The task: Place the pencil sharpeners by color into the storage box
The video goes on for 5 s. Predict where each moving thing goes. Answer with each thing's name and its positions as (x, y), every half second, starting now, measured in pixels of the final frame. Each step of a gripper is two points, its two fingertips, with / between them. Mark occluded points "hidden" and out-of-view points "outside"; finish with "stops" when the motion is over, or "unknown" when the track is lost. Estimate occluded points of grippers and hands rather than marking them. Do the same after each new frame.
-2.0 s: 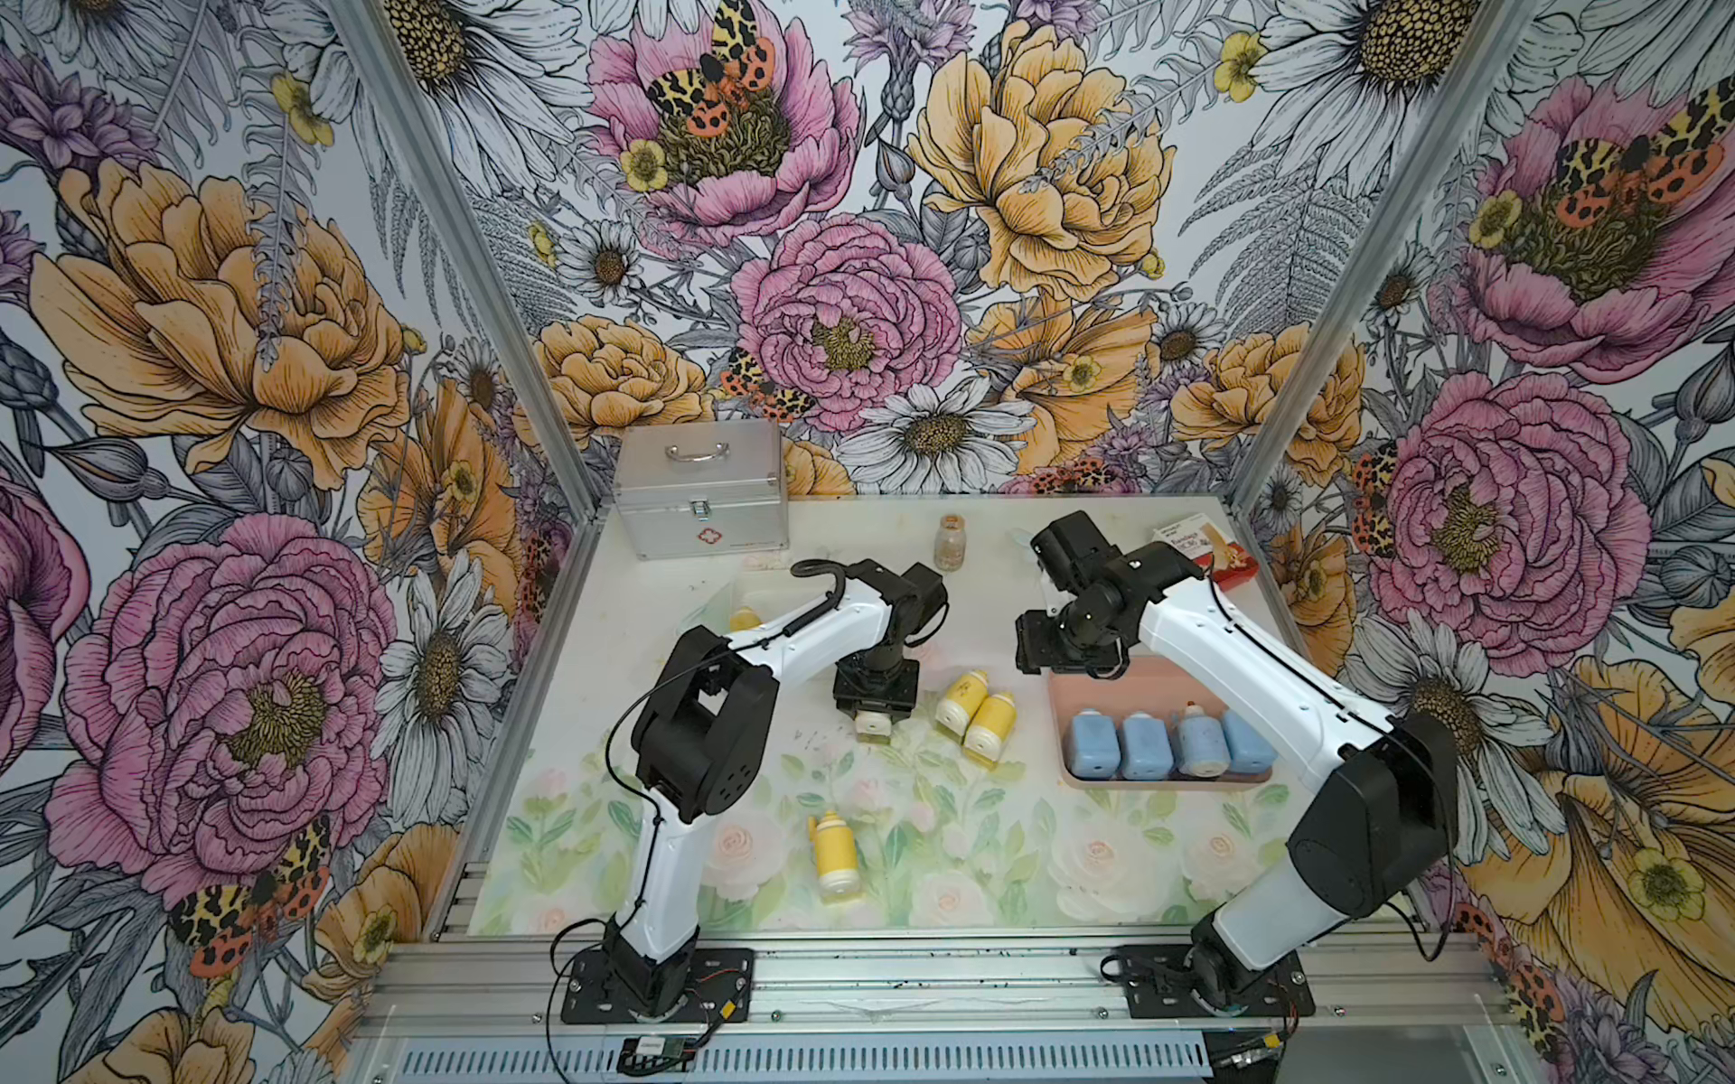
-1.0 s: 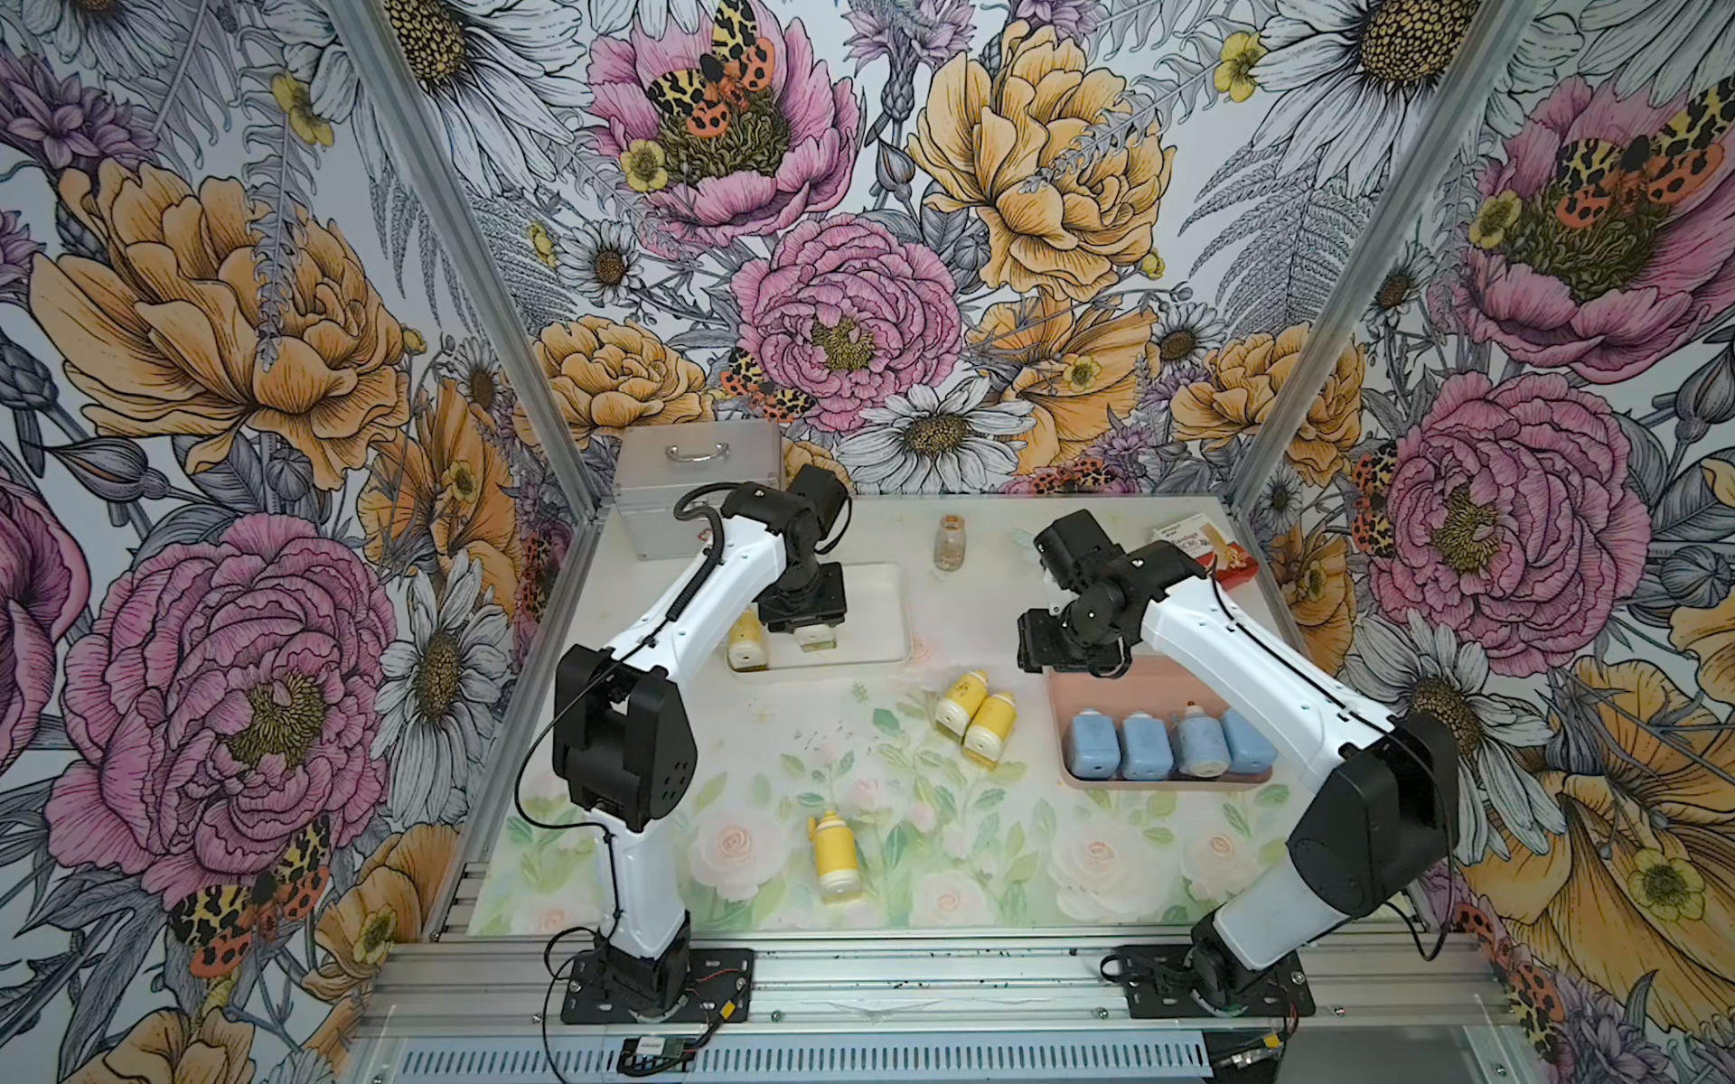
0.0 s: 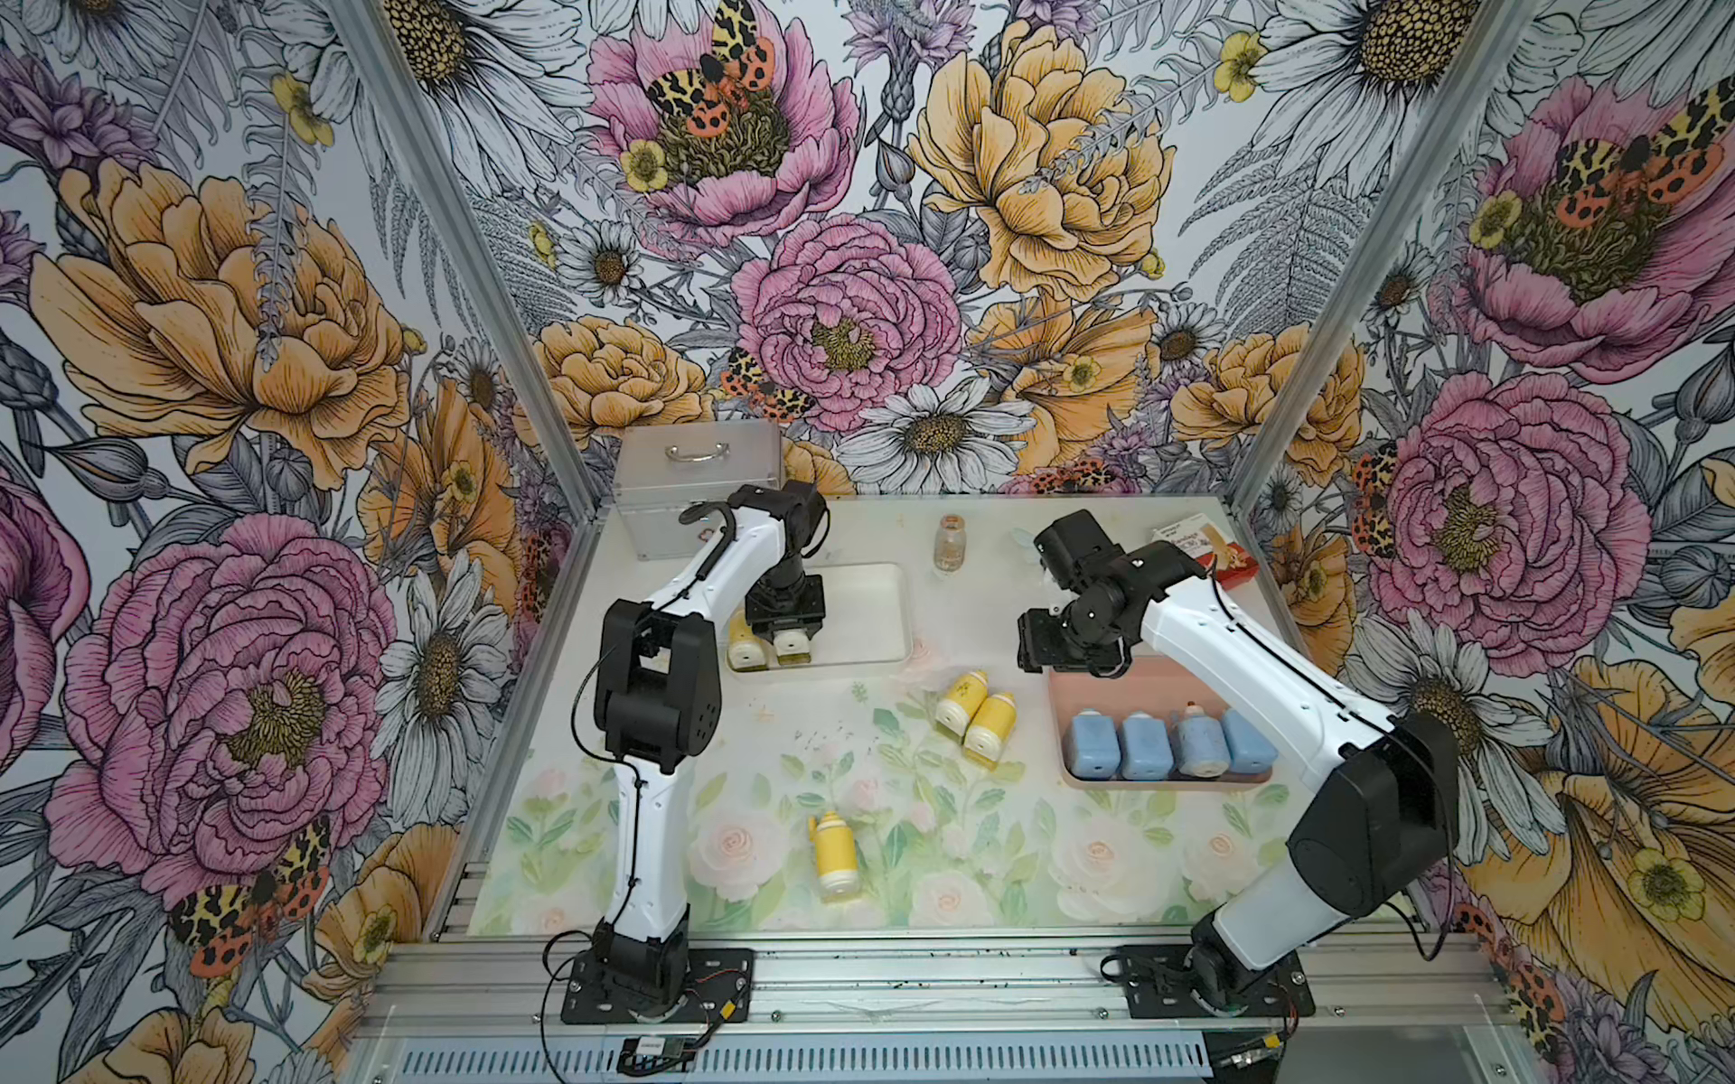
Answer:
left gripper: (770, 634)/(808, 629) (764, 637)/(802, 634) (764, 637)/(802, 634) (764, 640)/(802, 637) (764, 640)/(802, 637) (759, 637)/(808, 634) (756, 623)/(810, 621) (769, 612)/(828, 608) (823, 624)/(884, 625) (901, 666)/(961, 685) (923, 683)/(980, 703)
right gripper: (1030, 661)/(1101, 661) (1030, 661)/(1101, 661) (1027, 661)/(1098, 661) (1025, 664)/(1095, 664) (1025, 664)/(1095, 664) (1025, 664)/(1095, 664) (1025, 664)/(1095, 664) (1026, 664)/(1096, 664) (1043, 663)/(1113, 666) (1082, 659)/(1152, 671) (1090, 659)/(1160, 672)

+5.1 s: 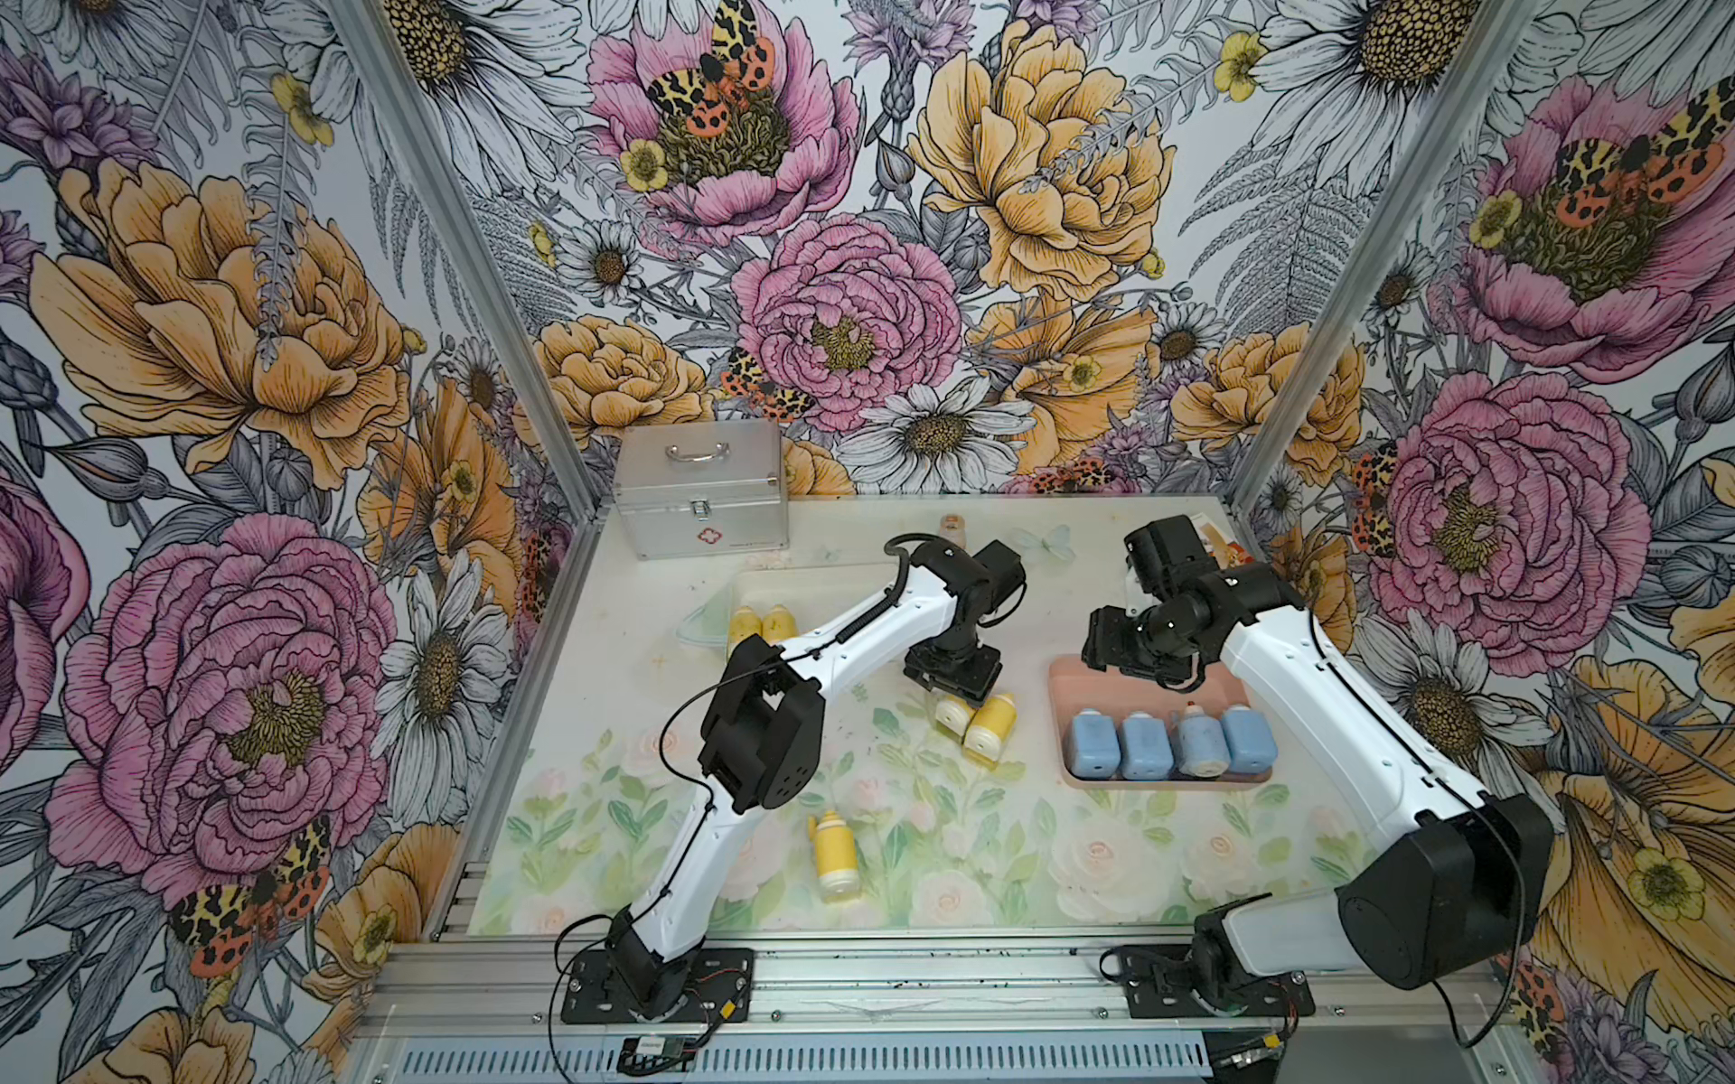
yellow pencil sharpener: (960, 705) (957, 705) (957, 705) (949, 675) (883, 629) (860, 620) (868, 621) (878, 629) stops
left gripper: (924, 686)/(981, 705) (935, 694)/(979, 710) (938, 696)/(976, 713) (927, 667)/(971, 680) (860, 623)/(903, 628) (839, 615)/(880, 613) (850, 618)/(888, 613) (859, 626)/(897, 621) stops

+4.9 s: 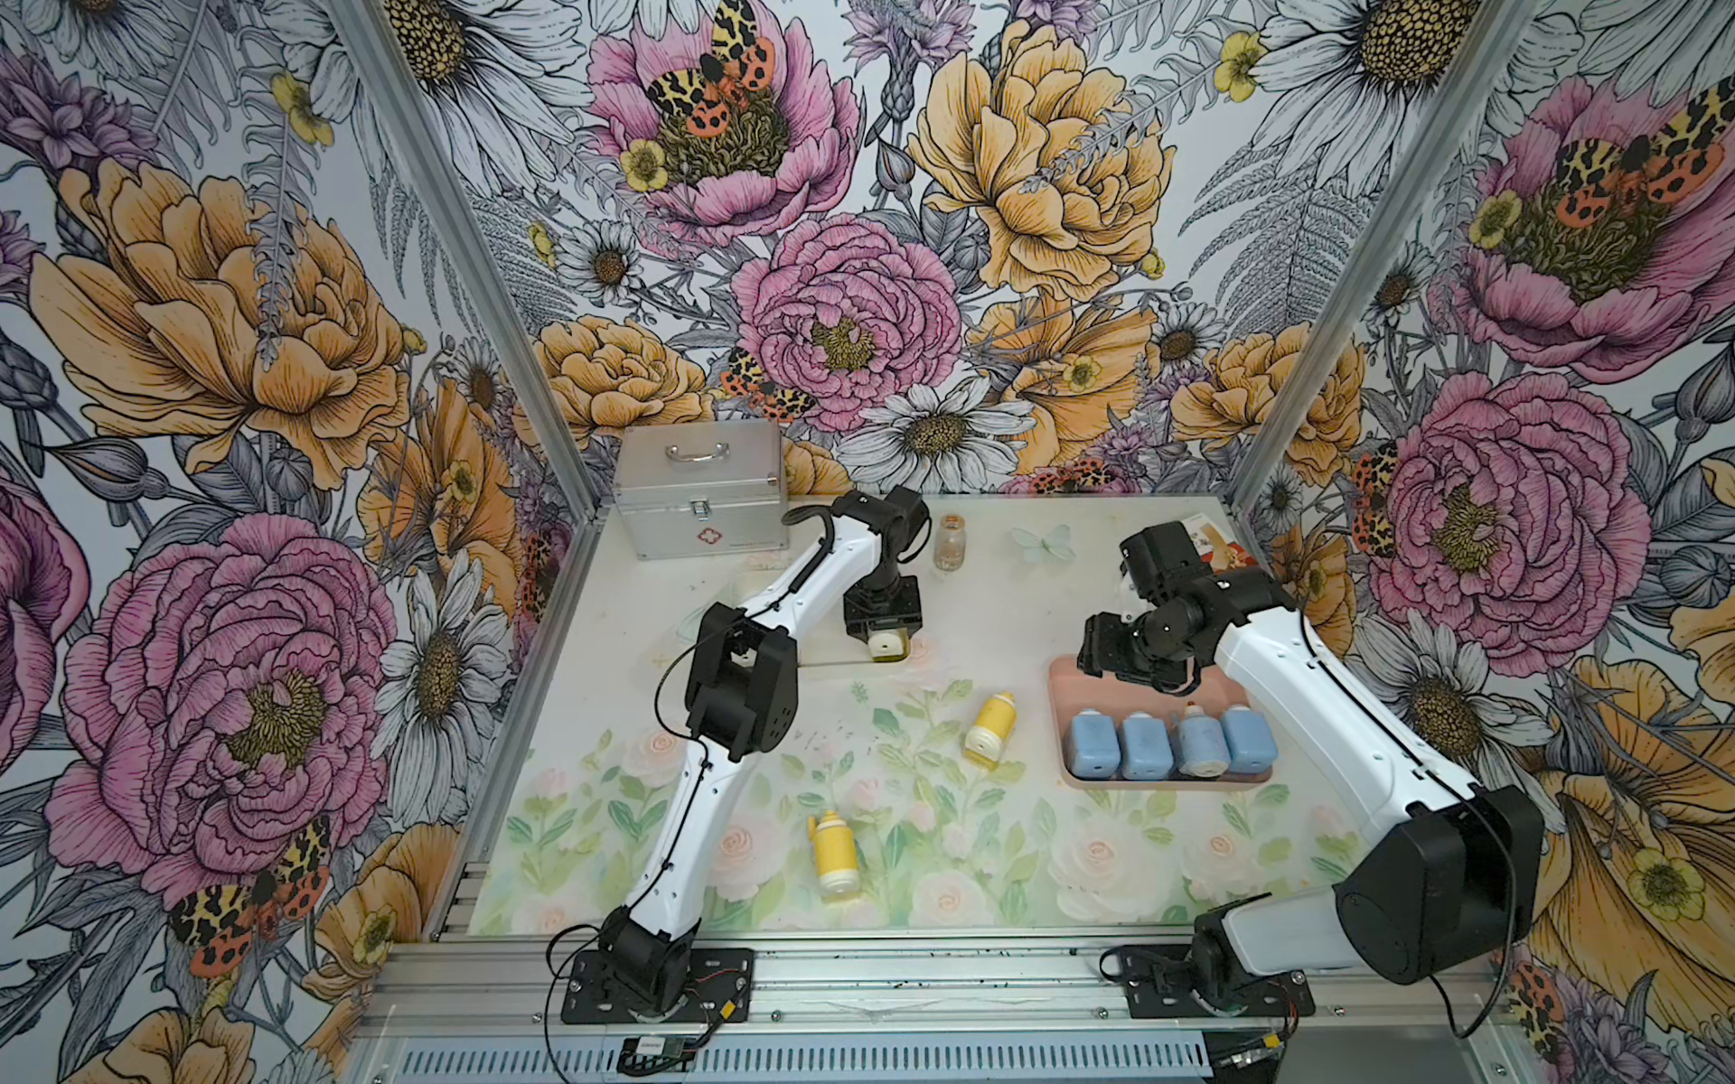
left gripper: (865, 631)/(903, 626) (865, 631)/(903, 626) (865, 631)/(905, 626) (862, 631)/(908, 626) (857, 629)/(905, 626) (854, 629)/(910, 624) (840, 647)/(901, 641) (804, 699)/(876, 692) (769, 751)/(851, 743) (783, 809)/(870, 805) (804, 838)/(889, 836)

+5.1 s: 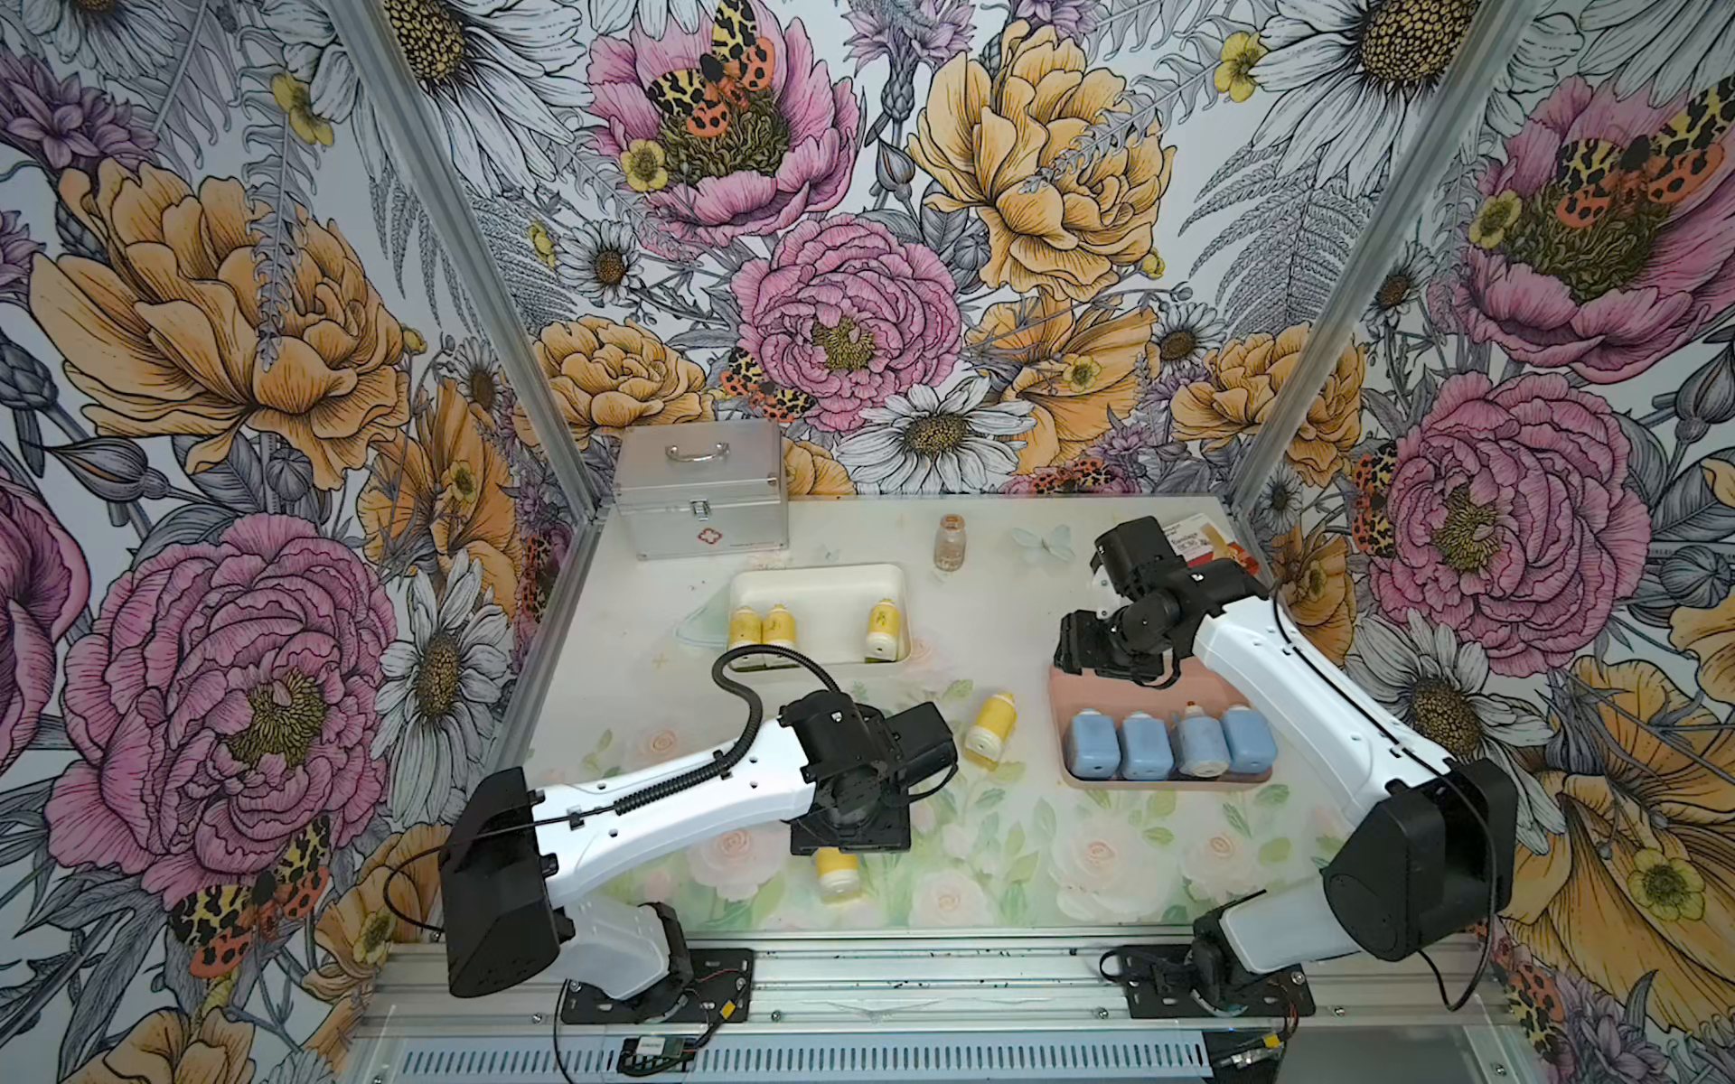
yellow pencil sharpener: (838, 856) (838, 856) (838, 856) (838, 856) (843, 837) (844, 771) (833, 697) (836, 652) (844, 627) stops
left gripper: (808, 843)/(892, 840) (799, 852)/(881, 849) (800, 855)/(873, 852) (808, 857)/(866, 855) (819, 840)/(868, 836) (819, 775)/(868, 767) (810, 701)/(857, 692) (814, 651)/(859, 647) (823, 622)/(866, 617) stops

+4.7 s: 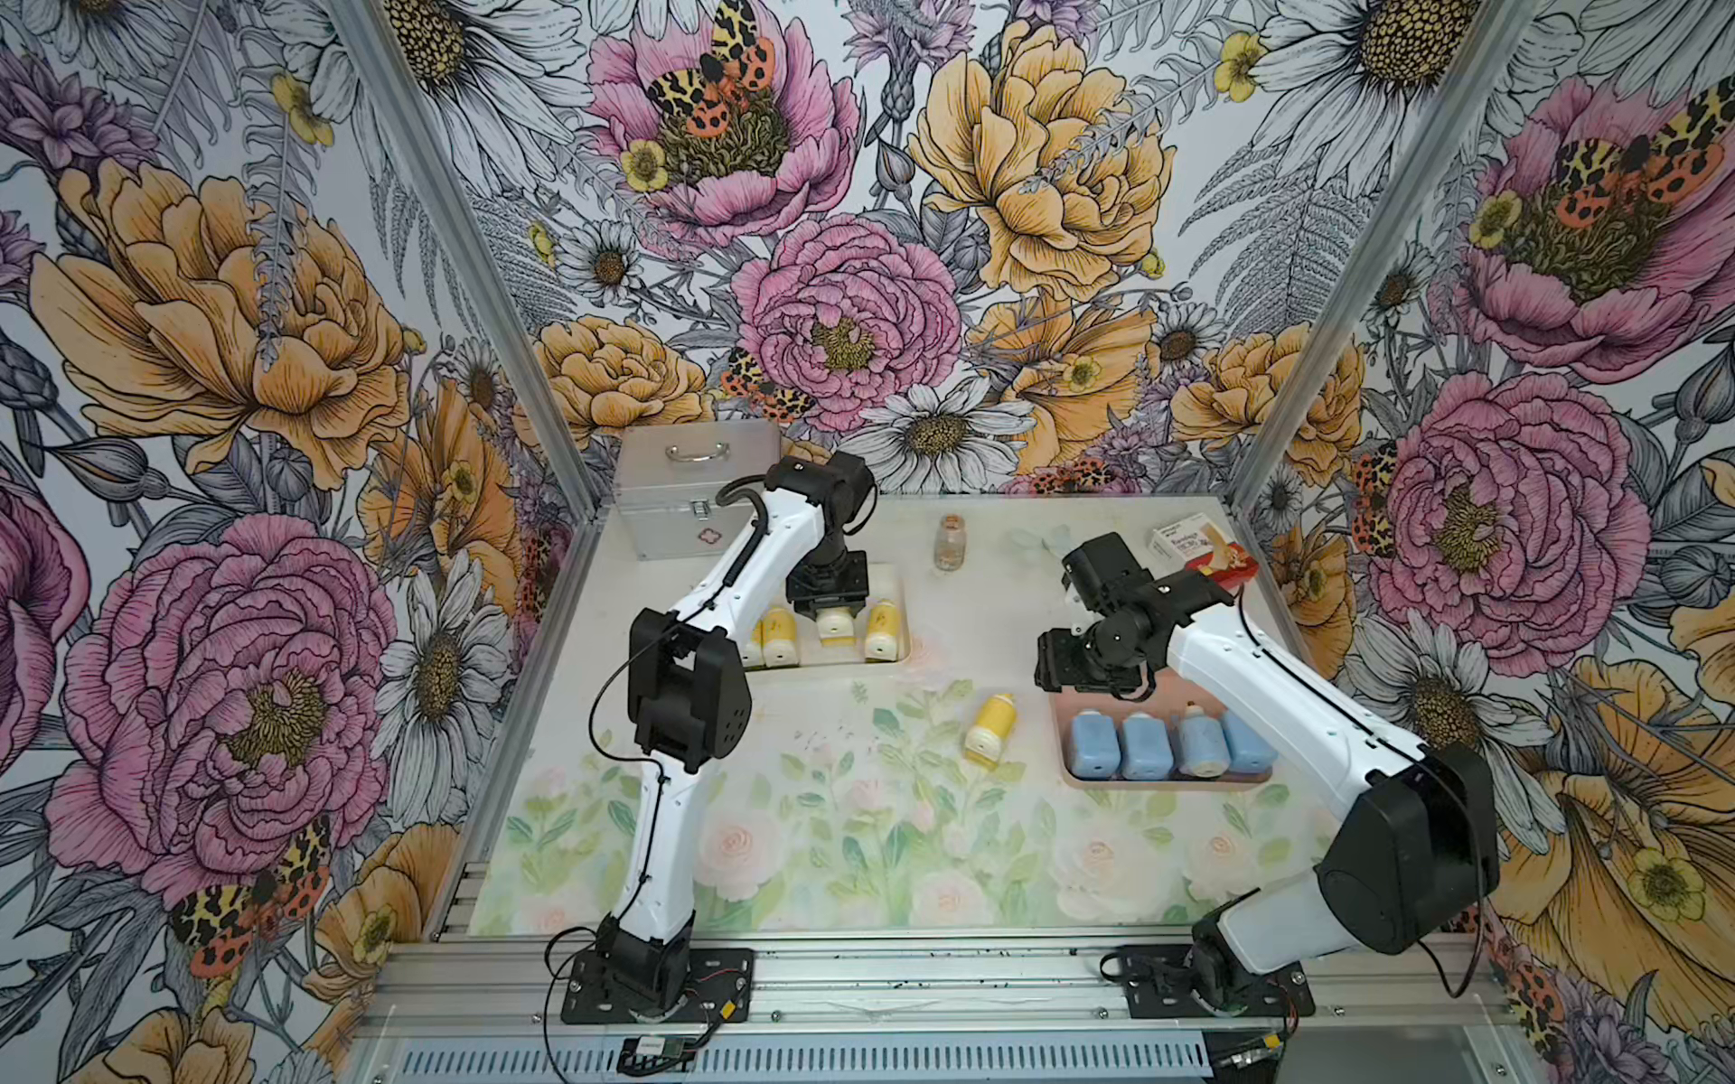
left gripper: (813, 610)/(857, 607) (826, 614)/(866, 611) (838, 618)/(876, 615) (835, 626)/(873, 624) (835, 629)/(873, 626) (833, 634)/(875, 631) (828, 632)/(878, 627) (819, 620)/(873, 614) (809, 605)/(867, 599) (834, 621)/(896, 621) (899, 670)/(961, 683)

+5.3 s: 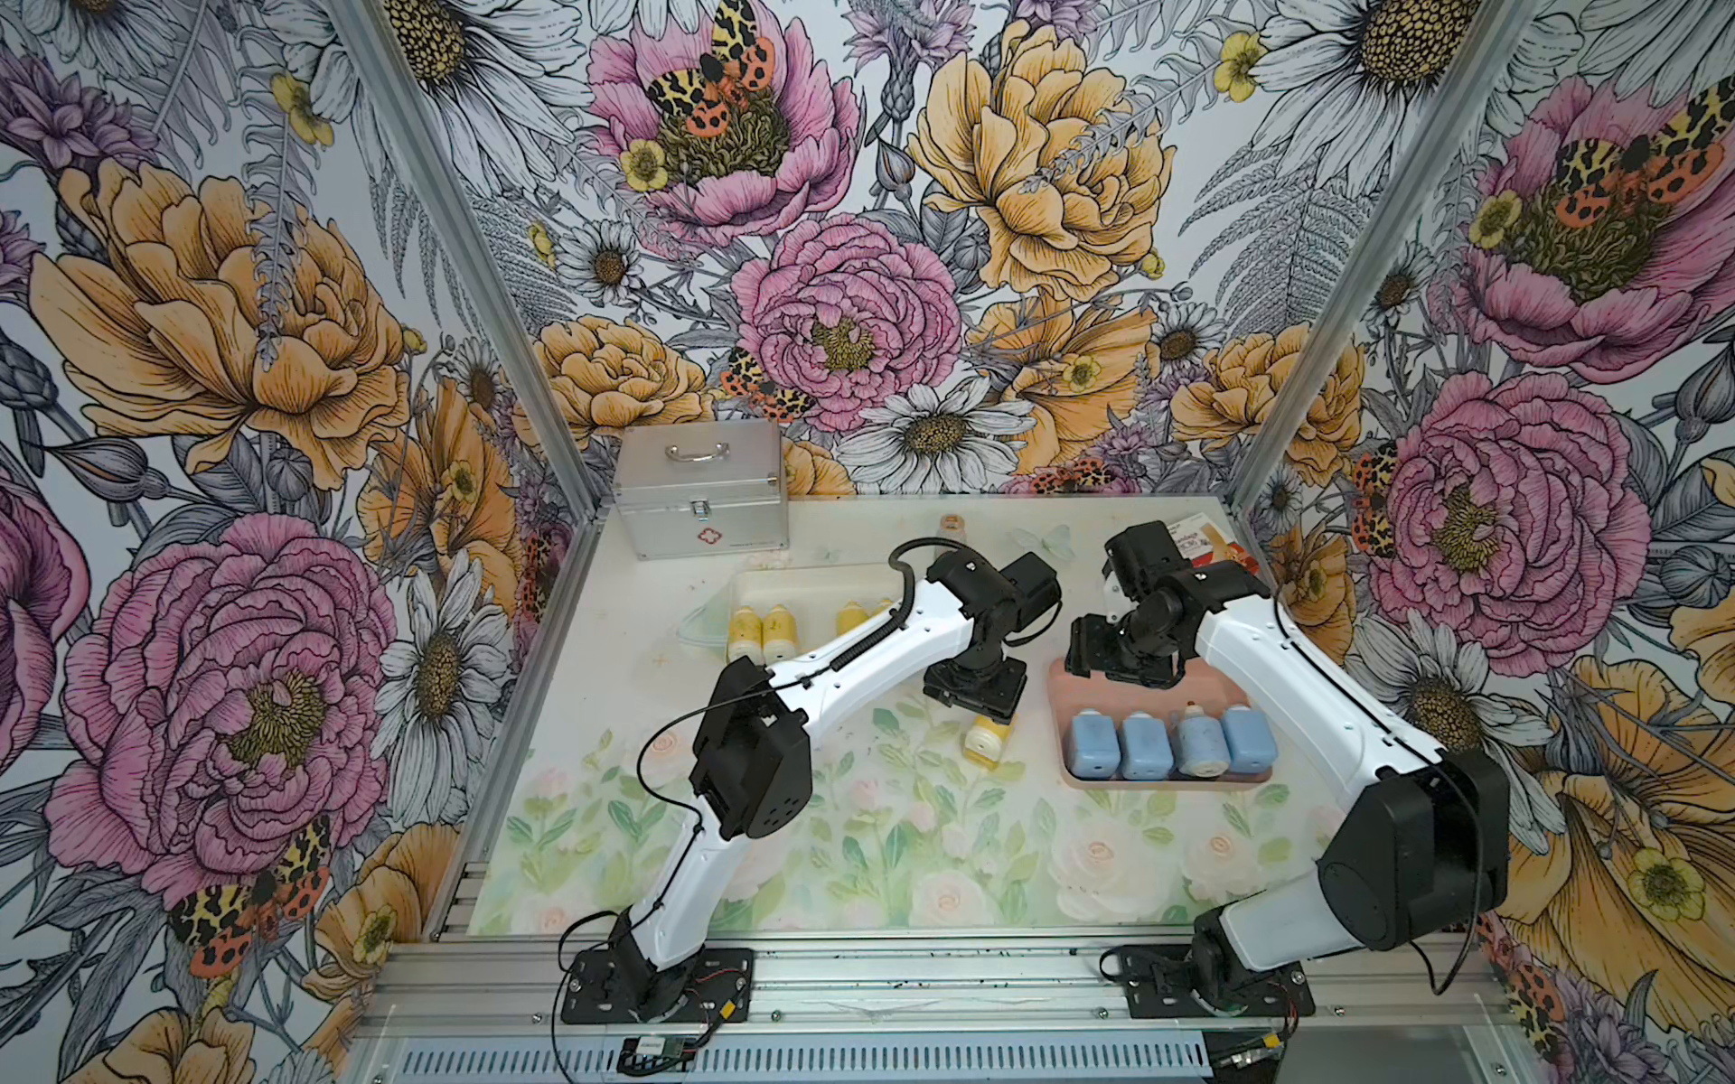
yellow pencil sharpener: (989, 729) (989, 729) (992, 730) (995, 733) (993, 734) (980, 732) (957, 734) (933, 737) (908, 740) stops
left gripper: (938, 699)/(1000, 721) (950, 709)/(1011, 730) (960, 719)/(1020, 738) (968, 725)/(1020, 743) (972, 725)/(1015, 742) (961, 723)/(1003, 738) (938, 721)/(981, 732) (912, 725)/(957, 736) (886, 729)/(933, 740) (879, 742)/(930, 752) (873, 740)/(933, 748)

